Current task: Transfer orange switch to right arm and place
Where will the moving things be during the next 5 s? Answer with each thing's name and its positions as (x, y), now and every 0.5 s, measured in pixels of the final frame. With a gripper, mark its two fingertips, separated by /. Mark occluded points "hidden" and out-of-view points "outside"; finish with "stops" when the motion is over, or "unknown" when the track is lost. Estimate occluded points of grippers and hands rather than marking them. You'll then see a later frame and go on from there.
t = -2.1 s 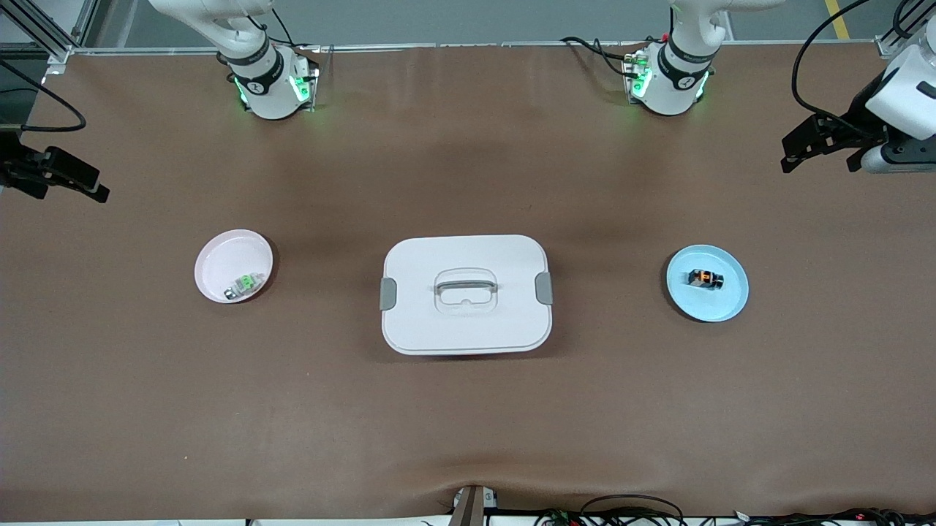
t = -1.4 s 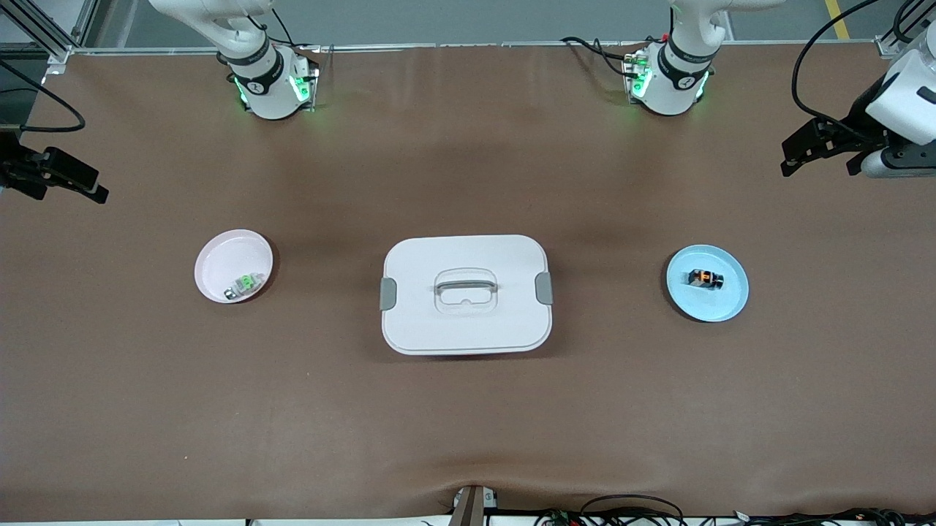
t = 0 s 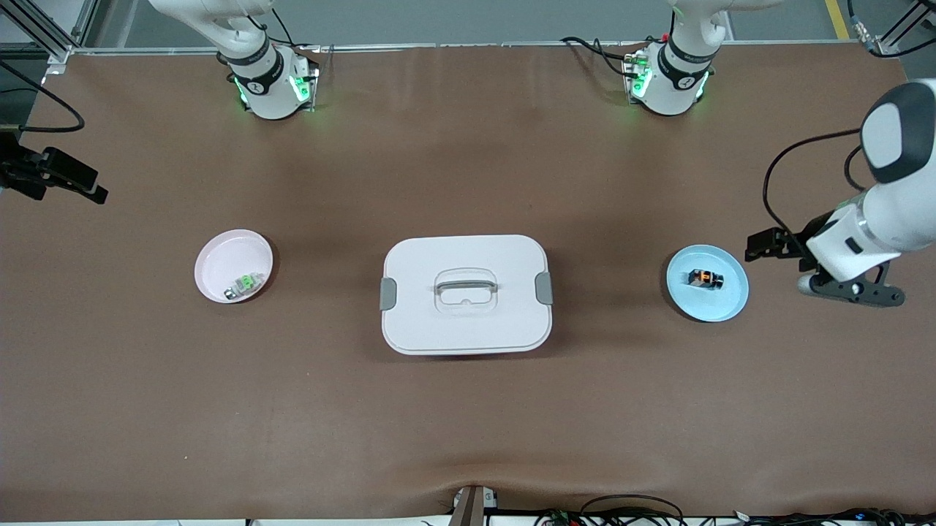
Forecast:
robot's left gripper: (748, 258)/(798, 267) (719, 292)/(764, 301) (701, 292)/(742, 300) (689, 287)/(727, 294) (694, 285)/(733, 292) (692, 281)/(730, 286) (693, 278)/(732, 283) (690, 274)/(729, 281) (686, 275)/(724, 281) stops

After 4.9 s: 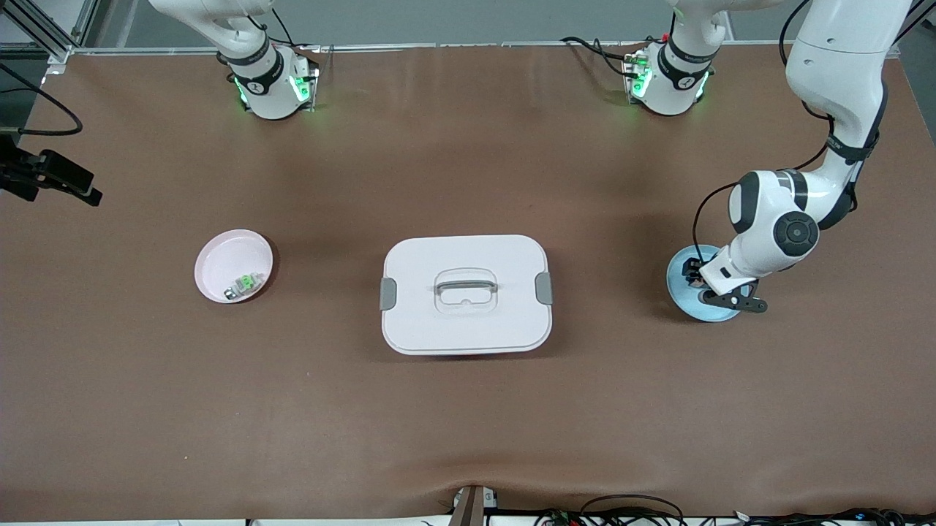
orange and black switch: (705, 278) (717, 269) (667, 255) (617, 241) (553, 231) (471, 227) (426, 224) (407, 219) (402, 216) (398, 212) (397, 211)
robot's left gripper: (690, 277)/(718, 282) (706, 268)/(737, 273) (682, 254)/(713, 250) (613, 247)/(638, 231) (541, 229)/(557, 201) (460, 233)/(462, 199) (421, 239)/(413, 202) (404, 230)/(400, 196) (401, 229)/(400, 196) (395, 223)/(395, 191) (394, 222)/(394, 190)
robot's right gripper: (37, 195)/(97, 200) (37, 195)/(96, 200) (34, 195)/(93, 200) (33, 197)/(92, 202) (55, 219)/(111, 224) (107, 241)/(155, 240) (193, 227)/(220, 211) (280, 219)/(307, 191) (343, 224)/(371, 196) (370, 223)/(399, 196) (378, 222)/(407, 195)

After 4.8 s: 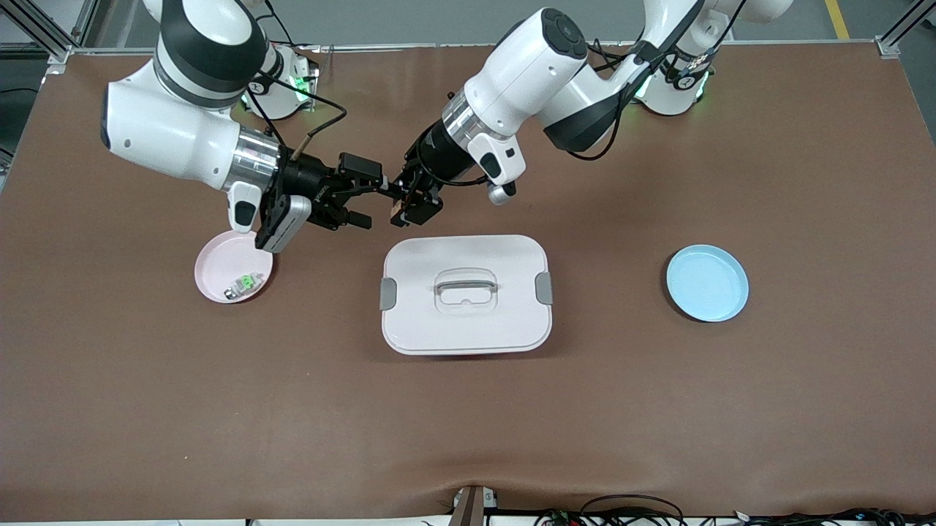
orange and black switch: (398, 212) (395, 209) (394, 208) (392, 206) (391, 206) (364, 221) (323, 235) (279, 246) (235, 258) (224, 262) (219, 265)
robot's left gripper: (394, 222)/(394, 191) (392, 221)/(393, 189) (391, 221)/(392, 189) (390, 221)/(390, 189) (388, 220)/(390, 184) (393, 229)/(393, 187) (411, 238)/(413, 196) (439, 253)/(447, 214) (482, 255)/(500, 219) (533, 230)/(569, 203) (570, 223)/(613, 203)
robot's right gripper: (374, 222)/(402, 195) (383, 220)/(412, 194) (394, 212)/(414, 192) (399, 205)/(412, 193) (399, 206)/(411, 194) (365, 221)/(381, 207) (291, 240)/(305, 223) (240, 252)/(250, 234) (219, 265)/(226, 246) (194, 272)/(200, 256) (203, 274)/(209, 258)

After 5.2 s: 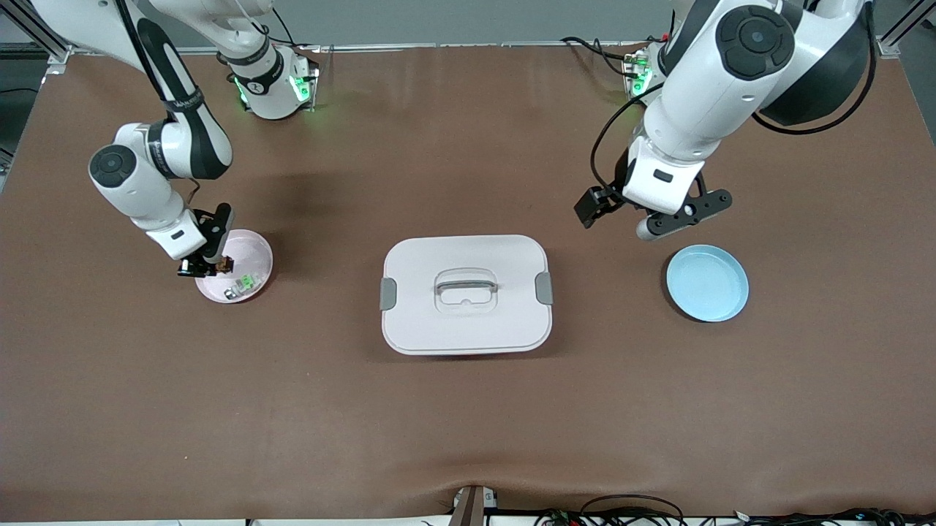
robot's left gripper: (585, 223)/(631, 205) (630, 222)/(681, 212) (694, 217)/(748, 210) (760, 208)/(813, 198) (796, 201)/(851, 193) (797, 195)/(853, 187) (797, 196)/(853, 187) (793, 194)/(848, 187) stops
robot's right gripper: (209, 274)/(215, 259) (219, 274)/(223, 259) (220, 266)/(224, 251) (222, 264)/(226, 250) (219, 268)/(228, 244) (215, 267)/(227, 234) (166, 254)/(186, 217) (107, 244)/(145, 212) (111, 236)/(156, 219) (83, 227)/(135, 221) (24, 217)/(85, 212)

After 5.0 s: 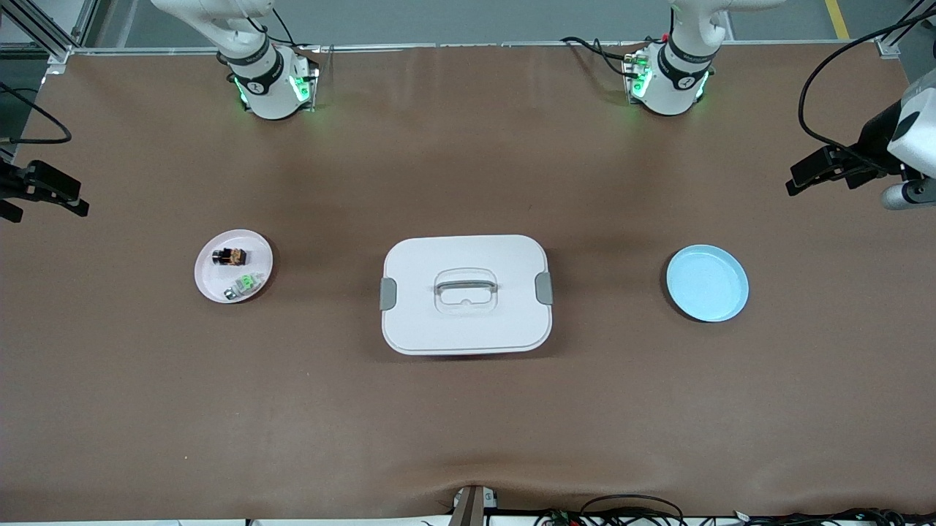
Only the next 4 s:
robot's left gripper: (791, 191)/(846, 184) (794, 163)/(851, 160) (791, 147)/(849, 145) (790, 155)/(849, 154) stops
robot's right gripper: (24, 217)/(85, 211) (42, 207)/(102, 200) (25, 197)/(87, 190) (14, 189)/(77, 182) (12, 188)/(76, 180) (5, 186)/(69, 180) (7, 185)/(69, 178) (5, 178)/(63, 177) (2, 177)/(61, 178)

